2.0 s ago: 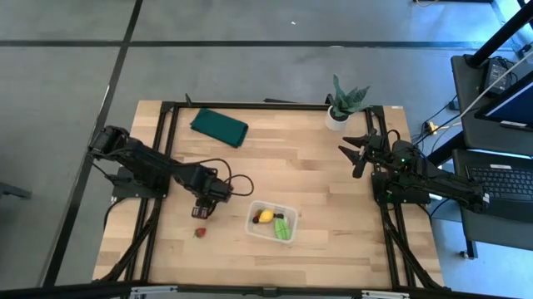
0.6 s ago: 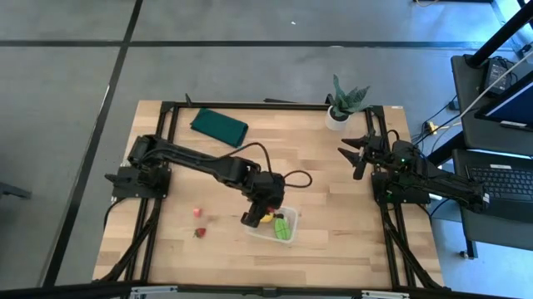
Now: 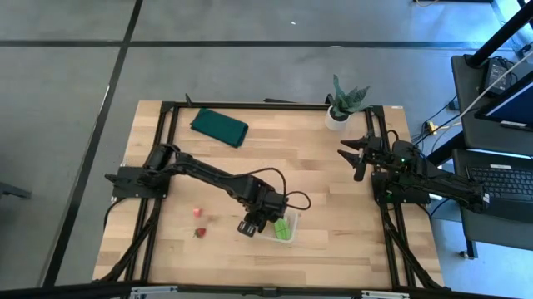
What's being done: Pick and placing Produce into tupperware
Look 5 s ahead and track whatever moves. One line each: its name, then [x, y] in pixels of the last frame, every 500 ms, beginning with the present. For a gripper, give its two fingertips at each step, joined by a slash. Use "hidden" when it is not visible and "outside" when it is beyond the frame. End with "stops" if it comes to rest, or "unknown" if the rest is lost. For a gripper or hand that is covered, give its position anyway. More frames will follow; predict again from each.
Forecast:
robot's left gripper: [262, 213]/[259, 220] [264, 211]/[259, 221] [268, 196]/[263, 208] [231, 172]/[230, 187] [212, 173]/[213, 188] [200, 187]/[201, 200] [198, 199]/[199, 211] [198, 203]/[199, 214] stops

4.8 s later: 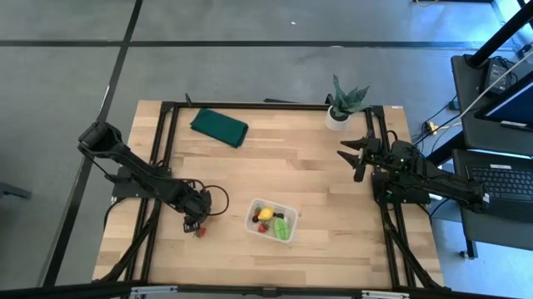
small pink fruit: hidden hidden hidden hidden hidden [266, 210] hidden hidden [256, 226] stops
robot's left gripper: [197, 206]/[198, 217] [197, 206]/[198, 216] [199, 210]/[200, 214] [227, 208]/[227, 212] [264, 186]/[263, 192] [271, 206]/[268, 212] [263, 211]/[259, 217] [267, 212]/[263, 219] [261, 208]/[255, 219] [223, 197]/[223, 209] [204, 197]/[206, 212]

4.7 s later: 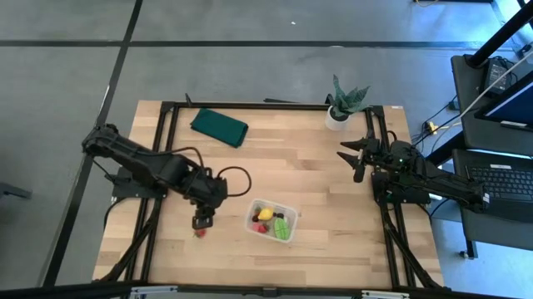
robot's left gripper: [215, 200]/[215, 213] [202, 199]/[205, 217] [206, 220]/[209, 239] [202, 216]/[208, 233] [198, 224]/[205, 237] [197, 224]/[205, 237] [197, 227]/[203, 239] [198, 228]/[203, 238] [200, 230]/[204, 236] [202, 232]/[205, 238] [235, 204]/[237, 211]

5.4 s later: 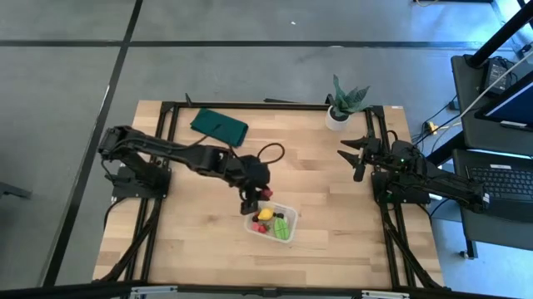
red strawberry with green leaves: [266, 194] [266, 203] [266, 213] [266, 223] stops
robot's left gripper: [269, 191]/[269, 199] [269, 214]/[267, 221] [269, 209]/[268, 219] [268, 200]/[266, 210] [239, 122]/[241, 135] [196, 100]/[202, 111] [182, 113]/[189, 122] [193, 126]/[198, 135] [198, 131]/[203, 138] stops
robot's right gripper: [338, 151]/[341, 142] [338, 151]/[341, 142] [338, 151]/[341, 142] [345, 144]/[347, 134] [352, 125]/[356, 114] [356, 102]/[365, 93] [353, 105]/[362, 98] [362, 117]/[370, 109] [363, 122]/[370, 115] [354, 123]/[361, 116] [350, 124]/[357, 118]

